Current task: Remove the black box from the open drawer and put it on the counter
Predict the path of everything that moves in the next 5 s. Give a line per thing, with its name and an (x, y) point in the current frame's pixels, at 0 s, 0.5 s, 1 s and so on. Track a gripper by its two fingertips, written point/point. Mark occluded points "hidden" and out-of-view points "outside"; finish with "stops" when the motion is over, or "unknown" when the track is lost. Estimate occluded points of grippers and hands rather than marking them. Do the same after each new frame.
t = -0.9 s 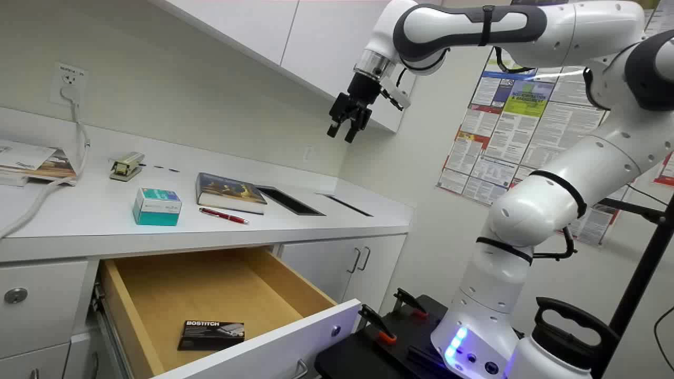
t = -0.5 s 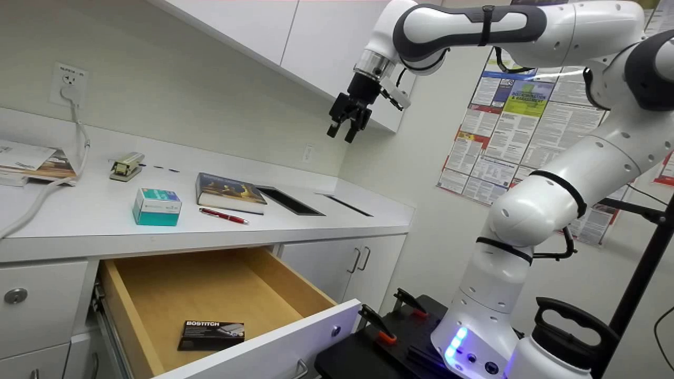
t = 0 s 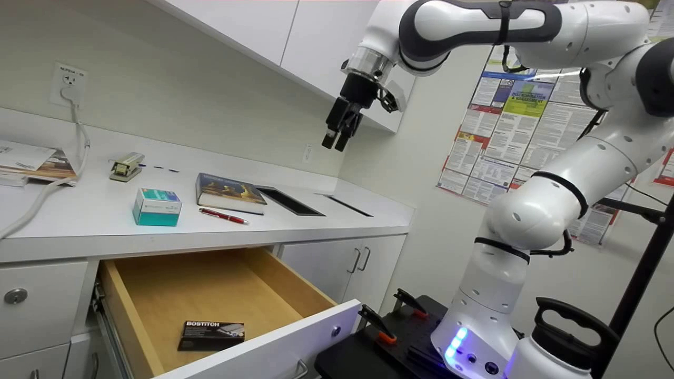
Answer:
black Bostitch box: (212, 336) (212, 336) (212, 336) (212, 336) (212, 336) (212, 336) (212, 336) (212, 336) (212, 336) (210, 334) (211, 302)
gripper: (337, 149)/(326, 147) (324, 178)/(323, 185) (321, 180)/(322, 188) (291, 215)/(297, 231) (270, 261)/(275, 282) (254, 285)/(255, 311) (237, 297)/(233, 326) (224, 312)/(218, 342) (216, 322)/(209, 354) (211, 332)/(207, 348) (209, 301)/(204, 315)

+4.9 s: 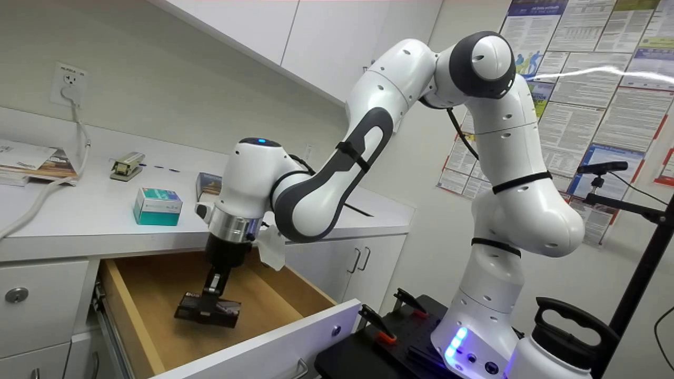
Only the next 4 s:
black Bostitch box: (207, 311) (230, 247) (250, 206) (256, 199) (234, 194) (206, 189) (178, 183) (170, 197) (170, 197)
gripper: (208, 308)/(203, 322) (230, 246)/(225, 256) (251, 203)/(244, 210) (258, 199)/(250, 205) (246, 186)/(236, 190) (209, 175)/(197, 177) (179, 182)/(165, 184) (180, 179)/(157, 184) (187, 147)/(154, 148)

